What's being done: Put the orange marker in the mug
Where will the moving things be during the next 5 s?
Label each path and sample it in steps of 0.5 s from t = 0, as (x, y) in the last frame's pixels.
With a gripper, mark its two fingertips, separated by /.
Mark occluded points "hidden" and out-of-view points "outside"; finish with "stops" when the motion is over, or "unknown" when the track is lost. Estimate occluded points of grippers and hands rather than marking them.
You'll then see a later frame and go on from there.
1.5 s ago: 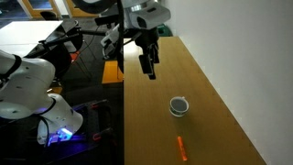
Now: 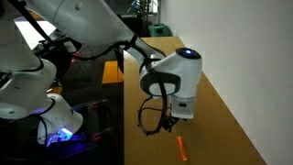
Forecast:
orange marker: (182, 148) (182, 148) (182, 148) (182, 148) (182, 148) (182, 148) (182, 148) (182, 148) (183, 147) (183, 141) (182, 136)
gripper: (170, 130)/(184, 120) (171, 132)/(185, 122) (170, 135)/(187, 130) (173, 139)/(190, 137) (173, 145)/(189, 144) (173, 149)/(188, 147) (173, 150)/(188, 149) (177, 151)/(185, 150) (181, 150)/(184, 150) (182, 144)/(185, 143) (183, 140)/(187, 139)

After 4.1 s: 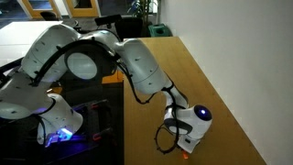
orange marker: (183, 146) (182, 140) (182, 135) (183, 129) (183, 124) (182, 117) (182, 111) (182, 107) (182, 105) stops
gripper: (182, 149)/(185, 149) (182, 143)/(185, 142) (184, 138)/(187, 137) (182, 132)/(185, 131) (184, 126)/(187, 125) (185, 119)/(188, 118) (182, 112)/(185, 111) (183, 108)/(185, 106) (182, 107)/(184, 105) (181, 106)/(182, 104) (182, 104)/(183, 102)

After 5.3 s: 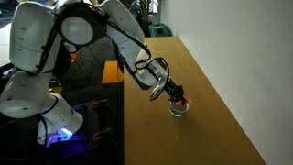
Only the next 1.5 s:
gripper: (184, 104)/(185, 102) (183, 106)/(187, 100) (184, 105)/(191, 95) (184, 100)/(192, 89)

